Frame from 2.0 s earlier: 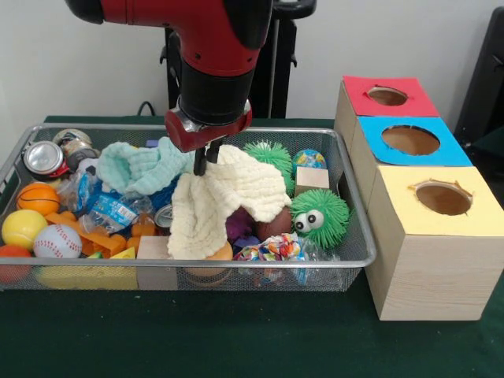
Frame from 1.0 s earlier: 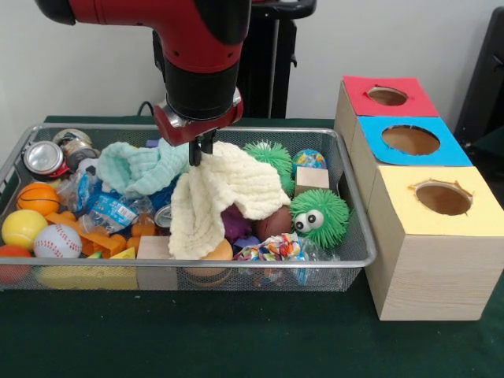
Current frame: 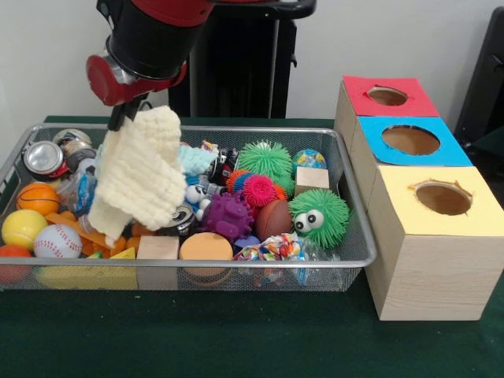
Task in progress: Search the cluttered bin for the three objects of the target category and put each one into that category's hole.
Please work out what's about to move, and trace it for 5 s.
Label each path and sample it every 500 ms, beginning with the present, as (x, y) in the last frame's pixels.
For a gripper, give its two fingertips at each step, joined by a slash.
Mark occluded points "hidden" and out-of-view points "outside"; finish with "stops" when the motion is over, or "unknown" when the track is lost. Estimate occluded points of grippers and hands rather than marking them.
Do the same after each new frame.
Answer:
cream cloth: (139, 173) (129, 180) (128, 192) (130, 202) (134, 227) (131, 231) stops
mint green cloth: (150, 165) (151, 166) (152, 167) (154, 169) (161, 176) stops
gripper: (117, 128)/(117, 128) (102, 137)/(102, 137) (121, 142)/(94, 154) (136, 141)/(109, 153) (194, 141)/(167, 156) (233, 144)/(206, 159) (260, 151)/(235, 167) (278, 161)/(256, 178) (288, 171)/(270, 188) (272, 172)/(255, 189) (264, 174)/(248, 190)

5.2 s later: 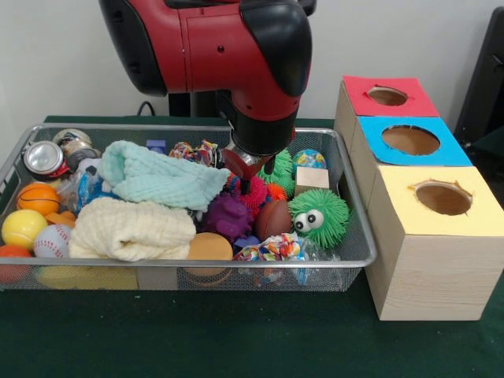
mint green cloth: (161, 176) (161, 176) (161, 176) (160, 176) (153, 176) (142, 177) (136, 179) (139, 180) stops
multicolored spiky caterpillar toy: (245, 187) (247, 187) (248, 187) (244, 185) (226, 172) (189, 163) (164, 165) (169, 171) (177, 173) stops
gripper: (265, 175)/(248, 192) (258, 181)/(251, 188) (255, 185)/(255, 185) (249, 184)/(249, 184) (199, 153)/(199, 153) (155, 153)/(155, 153) (133, 158)/(119, 165) (134, 155)/(109, 167) (181, 166)/(156, 180) (218, 180)/(194, 194) (275, 175)/(256, 192)

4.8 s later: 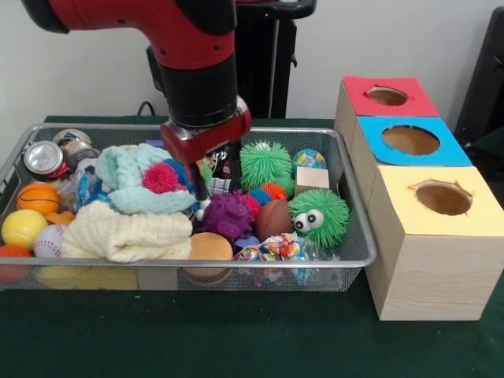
green spiky ball: (263, 165) (263, 165) (263, 165) (263, 165) (263, 166) (263, 166) (262, 165) (265, 166) (271, 169) (272, 170) (268, 164)
gripper: (228, 183)/(204, 197) (291, 163)/(273, 181) (304, 129)/(289, 147) (292, 130)/(278, 149) (274, 146)/(259, 164) (256, 156)/(241, 173) (253, 156)/(237, 172) (256, 162)/(240, 178) (276, 175)/(266, 185) (274, 178)/(274, 178) (275, 165)/(275, 165)

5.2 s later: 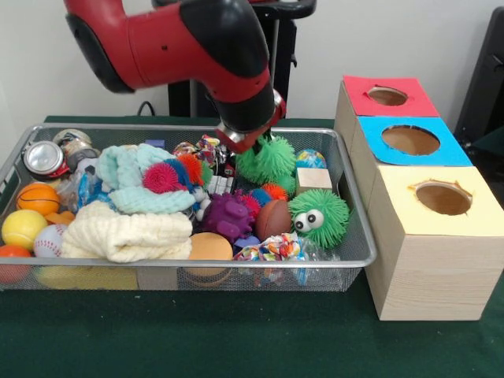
green spiky ball: (265, 160) (241, 142) (238, 142) (257, 146) (277, 165) (268, 177) (251, 168) stops
gripper: (267, 156)/(267, 156) (243, 135)/(243, 135) (238, 135)/(238, 135) (255, 138)/(255, 138) (278, 158)/(278, 158) (284, 155)/(266, 173) (283, 157)/(265, 175) (275, 174)/(255, 191) (255, 199)/(231, 215) (208, 212)/(183, 226) (177, 219)/(153, 233)

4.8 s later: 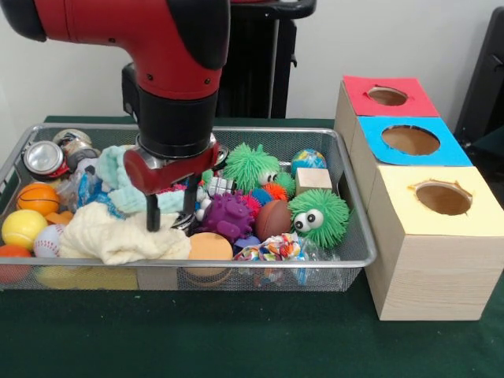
cream cloth: (123, 237) (123, 237) (124, 237) (120, 238) (116, 239) (115, 238) (114, 236) (112, 234) (114, 233) (119, 234) (125, 235)
mint green cloth: (141, 180) (141, 180) (141, 180) (136, 180) (130, 180) (129, 180) (126, 180) (126, 180) (132, 180) (139, 180) (141, 181)
multicolored spiky caterpillar toy: (177, 173) (177, 173) (177, 173) (175, 174) (168, 175) (166, 175) (167, 179) (168, 180) (173, 179) (179, 178) (179, 178)
black drink can: (178, 221) (179, 222) (181, 222) (175, 222) (170, 222) (168, 222) (162, 220) (159, 219) (163, 220) (169, 220) (169, 221)
crushed plastic bottle with blue label: (109, 209) (109, 209) (109, 209) (105, 208) (97, 207) (95, 207) (91, 205) (87, 203) (88, 201) (92, 201) (93, 203)
gripper: (183, 215)/(159, 229) (187, 225)/(164, 238) (199, 221)/(180, 235) (185, 214)/(167, 227) (171, 212)/(152, 225) (165, 212)/(145, 224) (127, 217)/(103, 227) (71, 216)/(43, 224) (100, 214)/(74, 222) (115, 219)/(88, 226) (124, 224)/(104, 230)

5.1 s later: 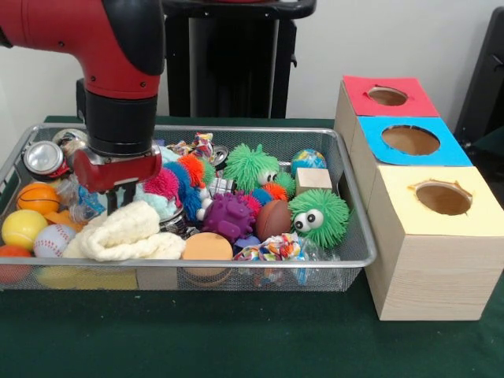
cream cloth: (126, 235) (128, 236) (136, 236) (152, 230) (190, 223) (229, 215) (269, 199) (283, 188) (285, 189) (280, 192) (279, 195)
multicolored spiky caterpillar toy: (179, 178) (180, 178) (185, 175) (188, 174) (190, 174) (189, 178) stops
black drink can: (169, 221) (173, 222) (183, 222) (186, 221) hidden (173, 222) stops
gripper: (123, 227)/(111, 230) (128, 230)/(128, 230) (142, 230)/(142, 230) (166, 216)/(166, 216) (211, 199)/(211, 199) (261, 178)/(261, 178) (299, 157)/(299, 157) (311, 131)/(311, 131) (294, 140)/(294, 140) (281, 149)/(281, 149) (280, 148)/(266, 166)

